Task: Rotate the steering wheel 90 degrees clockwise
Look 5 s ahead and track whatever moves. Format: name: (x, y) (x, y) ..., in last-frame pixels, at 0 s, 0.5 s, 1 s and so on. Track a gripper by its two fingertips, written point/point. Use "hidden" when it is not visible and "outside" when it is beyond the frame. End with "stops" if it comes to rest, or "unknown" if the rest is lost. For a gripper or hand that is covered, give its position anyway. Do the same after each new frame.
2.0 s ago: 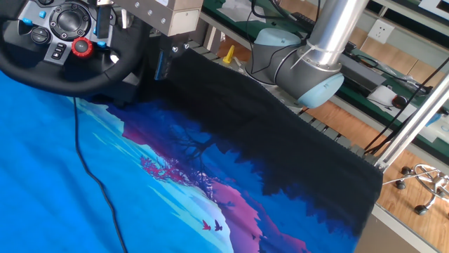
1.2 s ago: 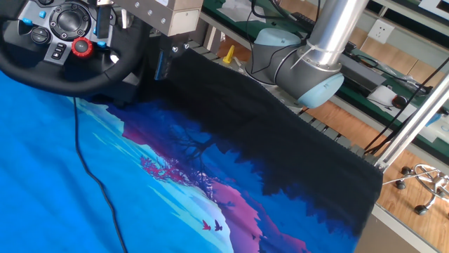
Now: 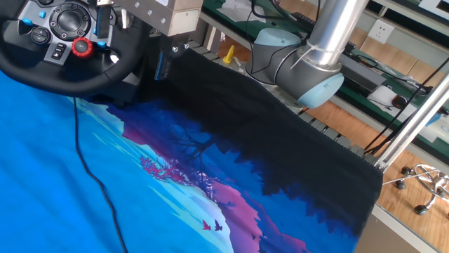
robot gripper: (102, 38)/(159, 79) (107, 38)/(163, 77) (118, 37)/(160, 71) (126, 46)/(152, 65) (136, 54)/(142, 57) stops

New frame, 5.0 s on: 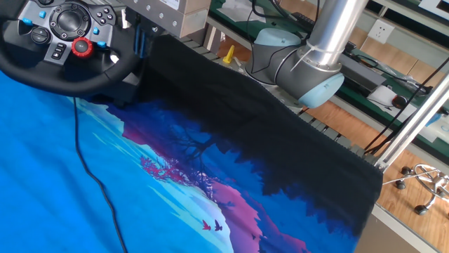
robot gripper: (136, 54)/(142, 57) (136, 54)/(142, 57) (137, 53)/(143, 56) (137, 51)/(150, 59) (134, 43)/(163, 59) (127, 35)/(170, 57) (134, 15)/(178, 37) outside outside outside outside

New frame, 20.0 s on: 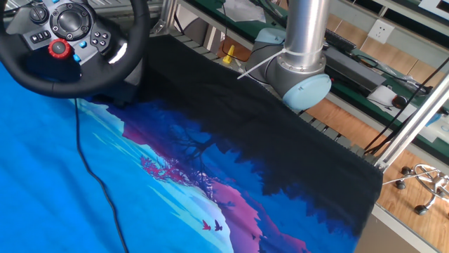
robot gripper: outside outside outside outside outside (126, 15)/(142, 11) (128, 26)/(145, 21) outside outside outside outside

